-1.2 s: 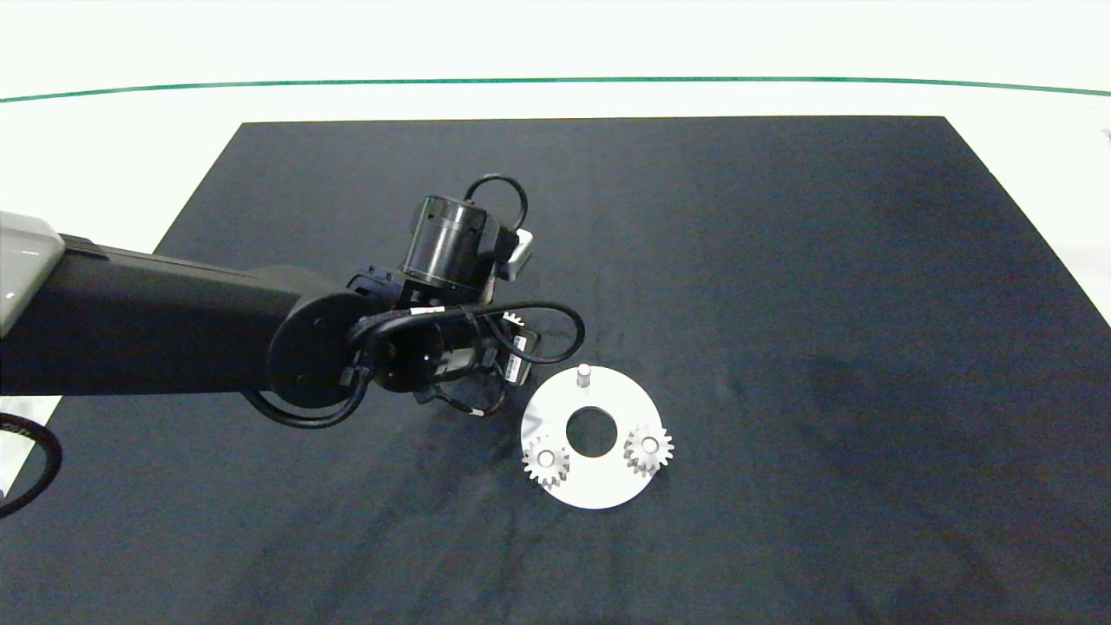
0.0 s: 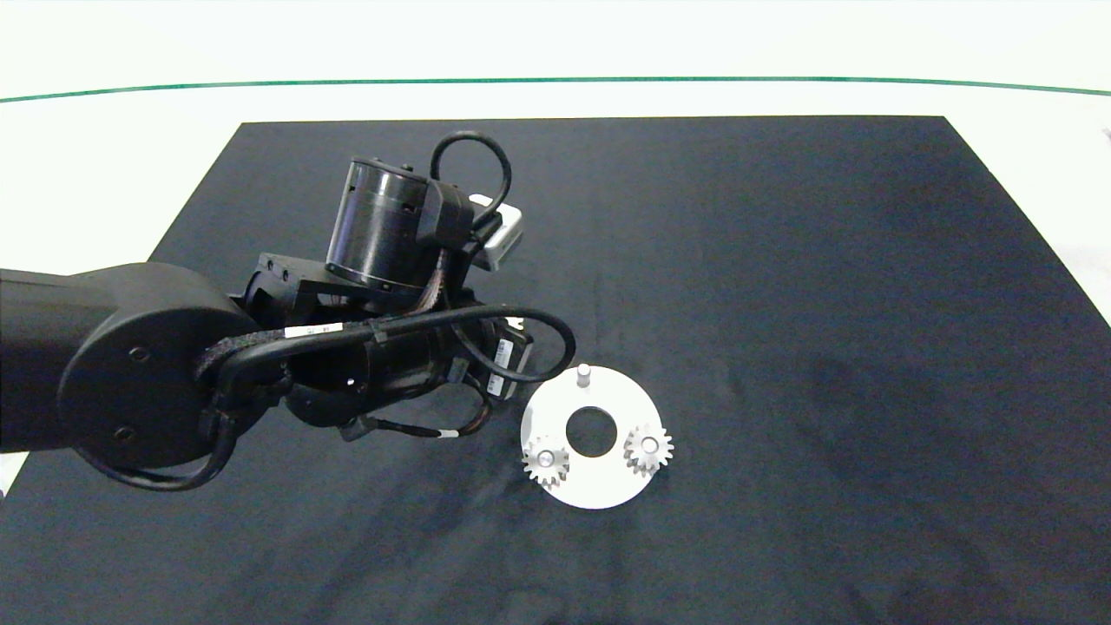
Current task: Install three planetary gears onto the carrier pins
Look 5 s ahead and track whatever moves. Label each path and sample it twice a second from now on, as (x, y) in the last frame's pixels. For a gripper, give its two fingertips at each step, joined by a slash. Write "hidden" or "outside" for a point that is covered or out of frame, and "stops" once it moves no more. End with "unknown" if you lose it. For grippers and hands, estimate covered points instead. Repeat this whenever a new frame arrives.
small silver planetary gear: (502, 328) (555, 327) (580, 335) (587, 352) (587, 359) (588, 364) (590, 362) (582, 358) (577, 363) stops
robot's left gripper: (494, 326)/(502, 330) (551, 326)/(559, 331) (576, 336)/(584, 341) (582, 354)/(589, 359) (582, 362)/(589, 367) (583, 365)/(590, 370) (585, 363)/(592, 368) (573, 355)/(580, 360) (537, 335)/(616, 392) (536, 331)/(616, 388) (421, 278)/(515, 329)

